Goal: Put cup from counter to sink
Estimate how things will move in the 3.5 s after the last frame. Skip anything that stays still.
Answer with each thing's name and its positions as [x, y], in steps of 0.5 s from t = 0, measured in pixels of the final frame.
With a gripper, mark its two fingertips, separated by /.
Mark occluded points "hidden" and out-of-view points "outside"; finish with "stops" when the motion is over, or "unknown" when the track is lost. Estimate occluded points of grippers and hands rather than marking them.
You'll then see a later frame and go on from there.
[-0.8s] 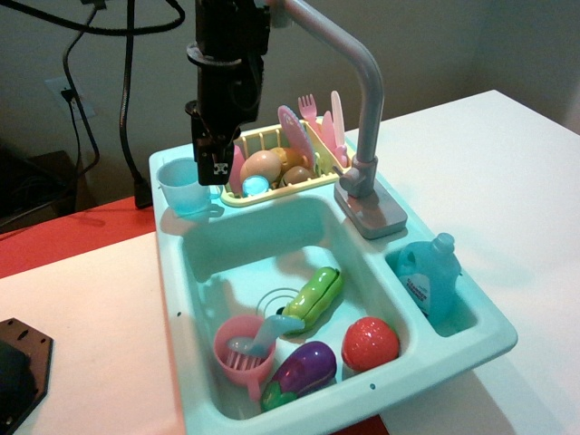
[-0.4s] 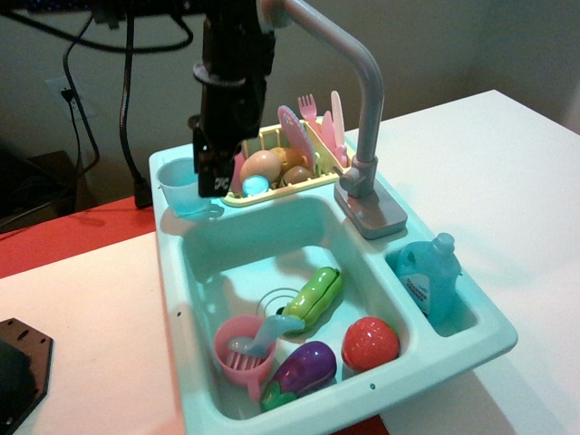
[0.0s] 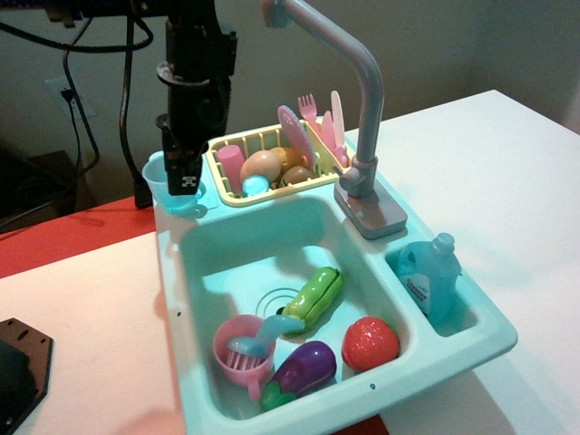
translucent blue cup: [172, 184] [174, 185] [176, 185] [189, 190] [246, 208] [293, 232] [275, 266] [266, 269]
black robot gripper: [184, 194]/[179, 171] [173, 195]/[169, 174] [179, 196]/[174, 180] [197, 202]/[190, 190] [261, 226]/[251, 214] [312, 256]/[301, 244] [290, 297]/[280, 283] [282, 304]/[266, 284]

